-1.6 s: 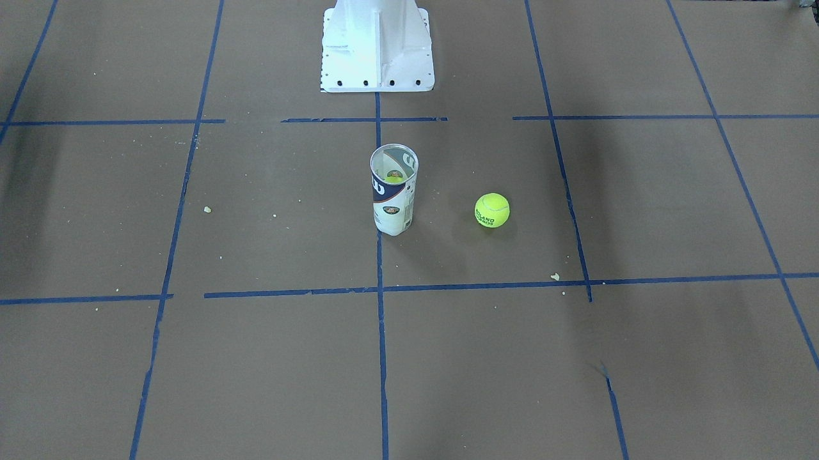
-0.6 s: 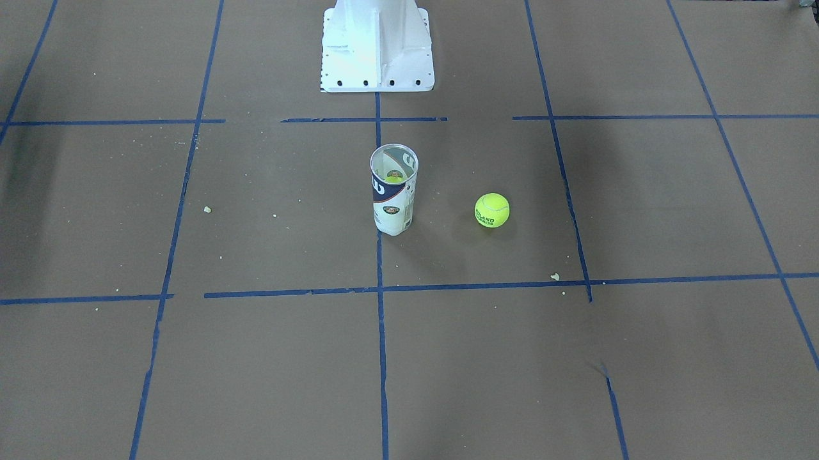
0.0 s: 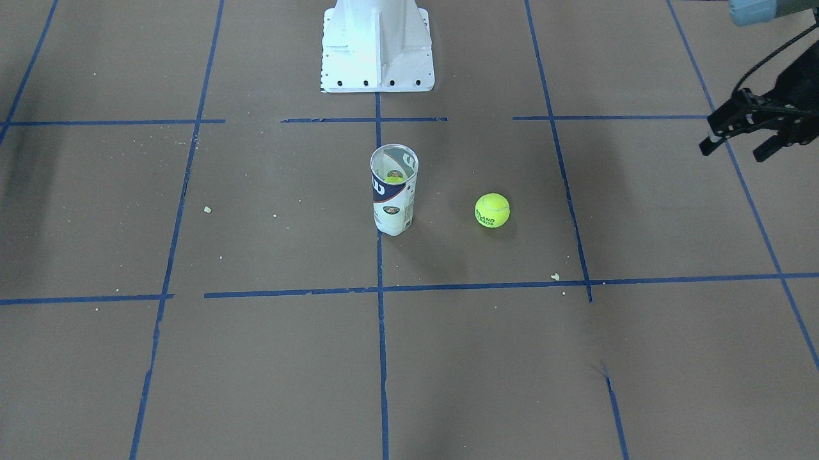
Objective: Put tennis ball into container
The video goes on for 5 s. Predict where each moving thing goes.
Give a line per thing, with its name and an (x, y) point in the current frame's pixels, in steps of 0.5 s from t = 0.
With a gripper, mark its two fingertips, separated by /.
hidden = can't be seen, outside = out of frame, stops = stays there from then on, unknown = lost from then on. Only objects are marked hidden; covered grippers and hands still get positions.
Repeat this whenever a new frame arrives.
yellow tennis ball: (491, 210) (491, 210) (491, 210) (491, 210) (491, 210) (491, 210) (491, 210) (490, 210) (496, 191) (508, 161) (462, 143)
robot's left gripper: (761, 161)/(711, 155) (633, 157)/(583, 153) (563, 186)/(514, 182) (533, 198)/(487, 196) (525, 207)/(481, 206) (519, 214)/(476, 212) (509, 215)/(467, 212) (506, 216)/(469, 214) (506, 206)/(477, 204) (526, 164)/(491, 163) (494, 125)/(455, 125)

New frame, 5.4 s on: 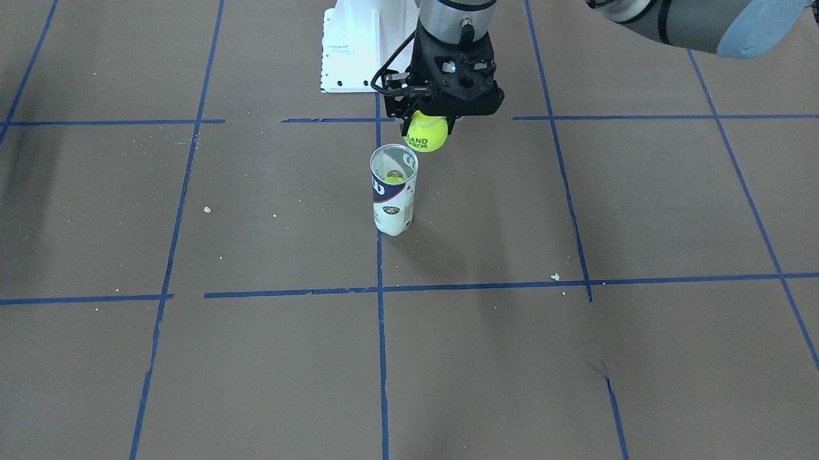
yellow tennis ball: (426, 130) (409, 145) (399, 158) (395, 171) stops
robot's left gripper: (439, 137)/(401, 138) (418, 155)/(381, 155) (411, 159)/(374, 159) (421, 151)/(365, 150) (462, 149)/(403, 140) (612, 183)/(549, 176) outside/(806, 208) outside outside stops

